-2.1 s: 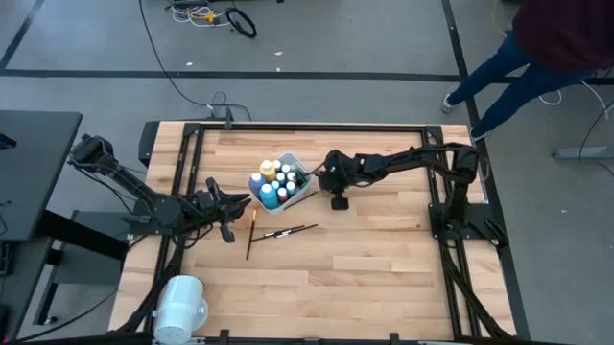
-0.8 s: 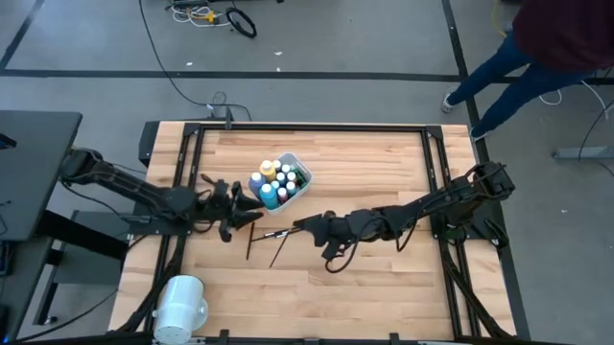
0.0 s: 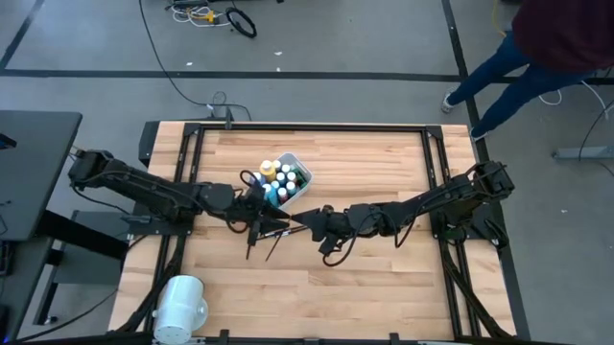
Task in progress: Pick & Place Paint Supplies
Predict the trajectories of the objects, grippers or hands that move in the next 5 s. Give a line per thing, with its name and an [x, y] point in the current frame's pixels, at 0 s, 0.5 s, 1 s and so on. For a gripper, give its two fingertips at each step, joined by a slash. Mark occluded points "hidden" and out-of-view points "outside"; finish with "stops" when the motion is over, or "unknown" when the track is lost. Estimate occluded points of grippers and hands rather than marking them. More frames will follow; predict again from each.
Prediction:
thin dark paintbrush: [276, 242] [274, 233] hidden hidden hidden hidden [231, 205] stops
robot's left gripper: [290, 218]/[289, 225] [289, 221]/[289, 224] [289, 220]/[289, 221] [279, 207]/[279, 208] [252, 202]/[252, 203] [243, 197]/[244, 199] [243, 200]/[245, 202] [243, 200]/[245, 202] [243, 197]/[246, 203] [246, 201]/[249, 209] [247, 202]/[250, 210]
robot's right gripper: [291, 218]/[291, 218] [291, 217]/[291, 217] [291, 217]/[290, 216] [296, 207]/[296, 205] [299, 216]/[298, 213] [296, 224]/[295, 220] [295, 217]/[294, 213] [295, 217]/[295, 213] [300, 229]/[299, 222] [303, 241]/[301, 232] [307, 232]/[306, 223]

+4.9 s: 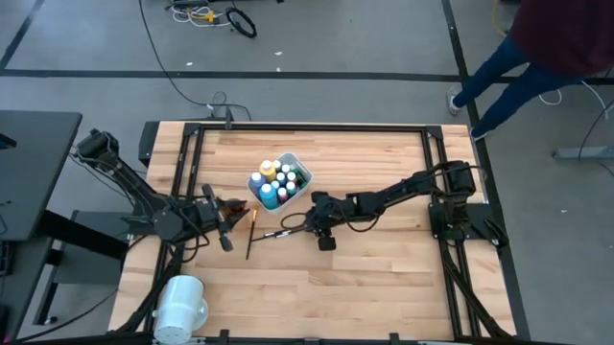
black paintbrush with silver ferrule: [296, 231] [296, 232] [296, 238] [296, 238] [296, 238] [296, 237] [297, 229] [296, 218] stops
robot's left gripper: [247, 202]/[250, 210] [247, 202]/[250, 210] [247, 203]/[250, 210] [248, 206]/[251, 213] [249, 209]/[251, 216] [257, 228]/[256, 236] [262, 223]/[263, 233] [262, 214]/[263, 226] [267, 211]/[267, 223] [276, 209]/[276, 221] [279, 211]/[279, 222]
robot's right gripper: [306, 232]/[305, 223] [310, 236]/[309, 228] [309, 239]/[308, 232] [297, 243]/[297, 235] [299, 241]/[299, 234] [298, 239]/[298, 239] [298, 232]/[298, 231] [300, 221]/[300, 220] [298, 215]/[298, 214] stops

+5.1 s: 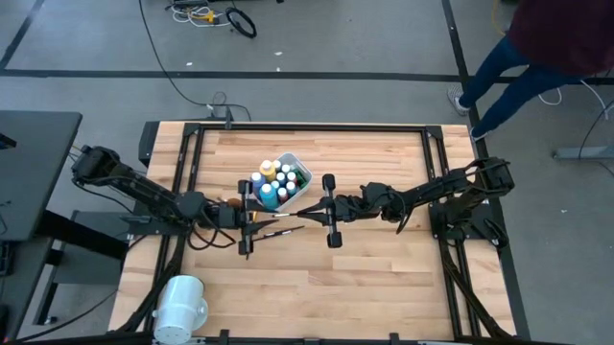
black paintbrush with silver ferrule: [295, 215] [296, 214] [284, 216] [251, 206] [238, 205] [229, 205] stops
robot's left gripper: [279, 212]/[279, 220] [280, 216]/[280, 217] [280, 212]/[280, 213] [254, 202]/[254, 202] [228, 191]/[228, 191] [231, 198]/[232, 199] [231, 201]/[232, 203] [241, 197]/[243, 203] [252, 185]/[255, 191] stops
robot's right gripper: [298, 215]/[298, 214] [298, 213]/[298, 208] [297, 212]/[298, 200] [297, 214]/[297, 203] [297, 214]/[297, 203] [297, 214]/[297, 203] [297, 214]/[297, 203] [297, 216]/[297, 205] [302, 235]/[301, 225] [296, 244]/[295, 236] [292, 234]/[292, 226]

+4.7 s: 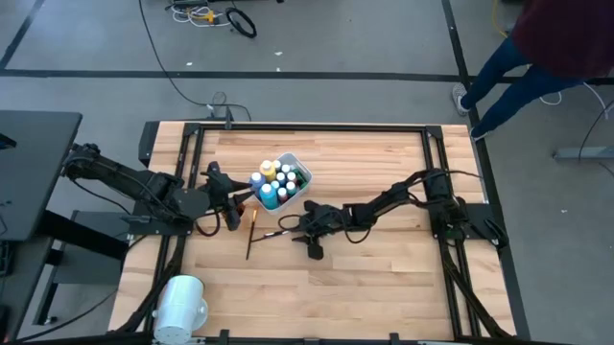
thin brown paintbrush: [272, 235] [270, 233] [269, 231] [269, 232] [272, 228] [277, 235] [272, 235] [266, 227] hidden hidden [240, 195]
black paintbrush with silver ferrule: [284, 231] [282, 220] [281, 216] stops
robot's left gripper: [252, 185]/[255, 191] [253, 187]/[255, 193] [253, 187]/[255, 193] [253, 188]/[255, 195] [253, 189]/[255, 195] [260, 199]/[262, 206] [273, 211]/[275, 220] [279, 214]/[282, 225] [280, 219]/[281, 221] [276, 204]/[277, 206] [250, 181]/[251, 182]
robot's right gripper: [292, 240]/[292, 232] [290, 233]/[289, 225] [282, 227]/[282, 219] [287, 228]/[287, 222] [289, 229]/[289, 229] [296, 229]/[296, 229] [292, 223]/[292, 223] [291, 216]/[291, 216] [291, 217]/[290, 216] [295, 208]/[295, 206] [298, 204]/[298, 202]

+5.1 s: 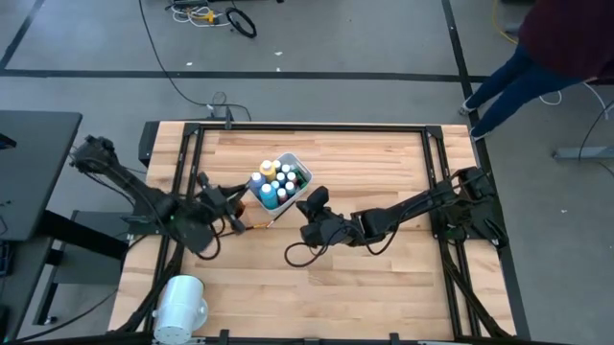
robot's left gripper: [248, 185]/[249, 186] [249, 196]/[250, 197] [241, 189]/[242, 190] [239, 191]/[240, 192] [242, 192]/[246, 195] [248, 188]/[252, 190] [264, 204]/[267, 208] [280, 217]/[283, 224] [281, 233]/[283, 242] [275, 242]/[276, 251] [268, 238]/[270, 246]
robot's right gripper: [297, 204]/[297, 202] [295, 208]/[295, 206] [294, 210]/[294, 208] [293, 213]/[292, 210] [290, 213]/[289, 211] [289, 219]/[288, 216] [287, 224]/[286, 220] [290, 233]/[288, 223] [295, 236]/[293, 226] stops

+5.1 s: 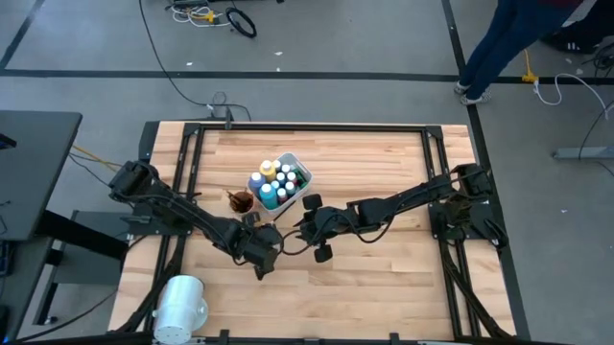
black paintbrush with silver ferrule: [282, 214] [282, 214] [282, 214] [282, 214] [282, 214] [282, 214] [282, 214] [282, 214] [287, 223] [291, 230] [291, 229]
robot's left gripper: [269, 239]/[271, 246] [269, 234]/[271, 242] [267, 235]/[269, 244] [224, 254]/[226, 263] [219, 244]/[223, 251] [227, 234]/[231, 241] [234, 232]/[236, 239] [234, 230]/[234, 233] [238, 241]/[238, 243] stops
robot's right gripper: [296, 237]/[294, 227] [293, 236]/[291, 226] [286, 234]/[284, 224] [284, 234]/[282, 223] [284, 234]/[282, 223] [284, 234]/[282, 223] [283, 234]/[282, 223] [278, 231]/[277, 220] [282, 241]/[281, 231] [287, 238]/[286, 229] [283, 243]/[282, 234]

